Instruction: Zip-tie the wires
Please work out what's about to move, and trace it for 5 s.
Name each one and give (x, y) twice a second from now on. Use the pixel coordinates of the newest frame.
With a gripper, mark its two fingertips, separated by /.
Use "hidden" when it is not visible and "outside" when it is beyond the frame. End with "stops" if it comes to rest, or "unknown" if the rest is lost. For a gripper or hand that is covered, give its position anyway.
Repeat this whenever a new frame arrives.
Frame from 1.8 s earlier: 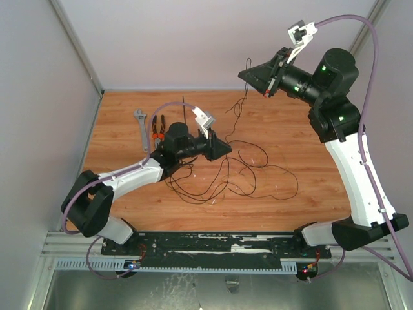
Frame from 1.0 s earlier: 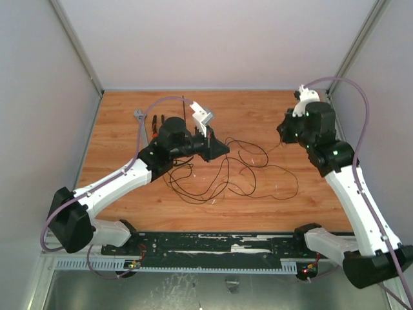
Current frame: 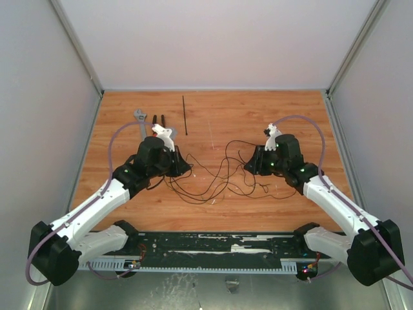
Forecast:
left gripper: (191, 167)/(191, 169) (184, 171)/(183, 173) (176, 175)/(175, 177) (169, 178)/(167, 180) (175, 158)/(169, 160) (181, 137)/(172, 140) (189, 131)/(180, 133) (192, 131)/(182, 132) (193, 132)/(183, 133) (193, 134)/(185, 134) (193, 133)/(187, 134)
right gripper: (244, 167)/(245, 169) (242, 162)/(245, 166) (241, 157)/(245, 163) (239, 152)/(245, 160) (239, 152)/(245, 160) (239, 152)/(245, 160) (240, 152)/(245, 160) stops

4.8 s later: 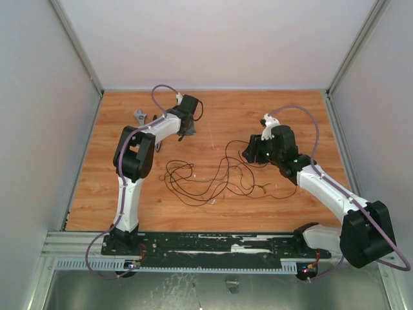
left gripper: (193, 134)/(186, 134) (193, 132)/(188, 133) (194, 129)/(190, 131) (202, 125)/(199, 127) (200, 119)/(196, 123) (191, 117)/(186, 122) (189, 116)/(185, 121) (188, 115)/(184, 121) (188, 115)/(183, 121) (187, 118)/(182, 124) (188, 126)/(182, 132)
right gripper: (242, 154)/(248, 162) (241, 148)/(248, 158) (240, 142)/(248, 154) (239, 139)/(248, 151) (231, 129)/(237, 138) (221, 120)/(226, 127) (216, 121)/(221, 128) (213, 122)/(217, 129) (215, 123)/(218, 128) (217, 124)/(219, 127) (218, 122)/(220, 125)

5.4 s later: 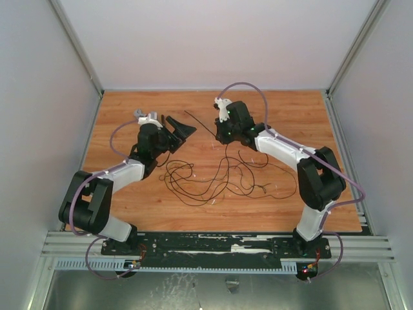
black zip tie: (201, 125) (198, 123) (194, 121) (200, 118) (208, 118) (211, 120) (211, 120) (212, 114) (214, 108) (215, 109) (208, 124)
left gripper: (196, 129)/(185, 140) (199, 128)/(192, 135) (203, 127)/(199, 131) (208, 129)/(208, 131) (215, 131)/(215, 133) (218, 135)/(218, 137) (217, 136)/(217, 138) (212, 136)/(212, 138) (207, 136)/(208, 139) (200, 130)/(200, 135) (201, 121)/(203, 139)
right gripper: (216, 137)/(218, 139) (214, 140)/(215, 142) (211, 143)/(213, 145) (214, 142)/(216, 151) (218, 140)/(214, 150) (215, 145)/(213, 151) (219, 133)/(215, 145) (216, 123)/(214, 131) (213, 113)/(212, 118) (212, 111)/(212, 113) (206, 121)/(206, 123)

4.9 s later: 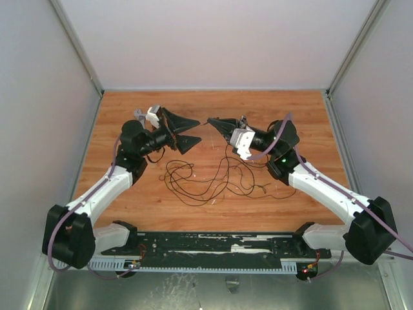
black zip tie: (209, 122) (204, 131) (201, 134) (203, 134) (198, 134) (192, 136) (195, 137) (201, 144) (204, 156) (203, 167) (203, 174)
left gripper: (200, 122)/(201, 139) (203, 118)/(208, 138) (207, 122)/(208, 133) (210, 126)/(210, 131) (204, 118)/(204, 120) (194, 110)/(194, 111) (198, 114)/(198, 116) (204, 122)/(204, 124) (207, 135)/(207, 136) (207, 146)/(207, 147) (207, 152)/(207, 154)
right gripper: (208, 119)/(208, 121) (201, 130)/(201, 132) (194, 135)/(194, 137) (195, 140)/(195, 141) (205, 142)/(202, 156) (221, 140)/(212, 167) (230, 144)/(215, 169) (231, 158)/(217, 180) (226, 172)/(215, 193) (219, 189)/(212, 212) (212, 197)/(208, 220)

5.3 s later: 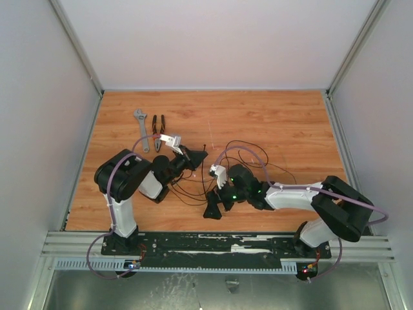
thin dark wires: (221, 177) (221, 175) (220, 173) (220, 172) (219, 172) (219, 171) (219, 169) stops
left gripper: (208, 153)/(208, 154) (208, 157)/(208, 158) (207, 157)/(207, 159) (205, 158)/(205, 159) (205, 158)/(205, 160) (206, 157)/(206, 159) (206, 156)/(206, 157) (208, 154)/(208, 156) (207, 158)/(207, 160) (205, 162)/(205, 163) (205, 162)/(205, 163)
right gripper: (208, 194)/(203, 216) (208, 180)/(203, 201) (208, 173)/(202, 193) (211, 173)/(205, 193) (212, 187)/(207, 209) (208, 184)/(203, 206) (207, 177)/(201, 198) (221, 174)/(212, 197) (216, 173)/(212, 195) (212, 172)/(212, 192) (208, 163)/(206, 181)

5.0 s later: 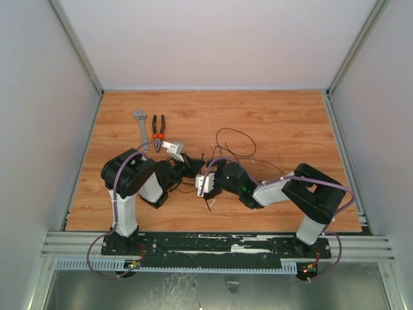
black zip tie: (202, 182) (202, 180) (202, 180) (202, 180) (202, 179) (202, 179) (203, 179) (204, 177) (204, 175) stops
left gripper: (205, 162)/(205, 163) (207, 159)/(207, 160) (208, 159)/(208, 160) (209, 159)/(209, 160) (209, 159)/(209, 161) (210, 160)/(210, 161) (210, 160)/(210, 161) (211, 159)/(211, 160) stops
right gripper: (208, 162)/(205, 181) (210, 165)/(208, 183) (207, 163)/(204, 178) (205, 164)/(199, 177) (202, 169)/(195, 183) (202, 169)/(195, 185) (203, 169)/(196, 186) (202, 173)/(195, 186) (200, 179)/(194, 185) (199, 185)/(194, 186) (201, 191)/(197, 191)

